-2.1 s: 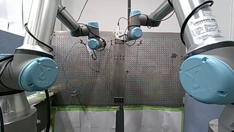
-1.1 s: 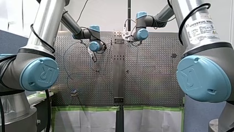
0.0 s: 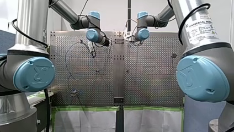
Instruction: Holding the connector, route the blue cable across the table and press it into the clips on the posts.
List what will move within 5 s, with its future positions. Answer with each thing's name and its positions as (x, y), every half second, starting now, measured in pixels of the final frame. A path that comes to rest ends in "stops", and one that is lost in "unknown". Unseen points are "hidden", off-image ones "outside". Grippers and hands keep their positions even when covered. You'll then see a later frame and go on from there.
robot's left gripper: (108, 42) (114, 33) (119, 33) (119, 39) (118, 40) (119, 42) (119, 38) (119, 39) (117, 47) (116, 53) (115, 59)
robot's right gripper: (131, 40) (132, 40) (133, 40) (133, 40) (133, 40) (133, 40) (133, 40) (133, 40) (132, 41) (130, 46) (132, 54)

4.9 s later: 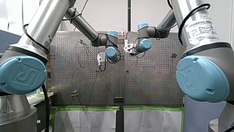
blue cable with connector: (92, 63) (93, 64) (94, 65) (95, 65) (96, 65) (98, 65) (99, 65) stops
robot's left gripper: (115, 58) (117, 64) (120, 69) (120, 69) (120, 69) (121, 73) (120, 70) (122, 70) (122, 70) (122, 70) (124, 66)
robot's right gripper: (131, 53) (133, 59) (136, 63) (137, 69) (139, 71) (143, 71) (147, 70) (149, 68) (150, 68) stops

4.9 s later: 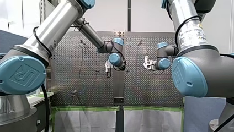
robot's left gripper: (124, 66) (129, 67) (133, 65) (135, 65) (138, 68) (139, 67) (137, 67) (138, 72) (138, 68) (137, 70) (137, 66)
robot's right gripper: (151, 68) (152, 63) (153, 63) (153, 63) (154, 63) (154, 63) (153, 63) (153, 63) (153, 63) (153, 63) (153, 56)

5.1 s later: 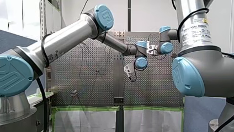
robot's left gripper: (137, 64) (137, 57) (135, 43) (134, 44) (135, 46) (134, 45) (135, 46) (136, 49) (137, 49) (140, 46) (133, 38)
robot's right gripper: (152, 53) (152, 44) (151, 38) (151, 37) (152, 38) (154, 40) stops

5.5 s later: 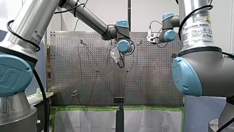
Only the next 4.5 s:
robot's left gripper: (129, 48) (125, 66) (121, 72) (116, 77) (111, 81) (106, 85) stops

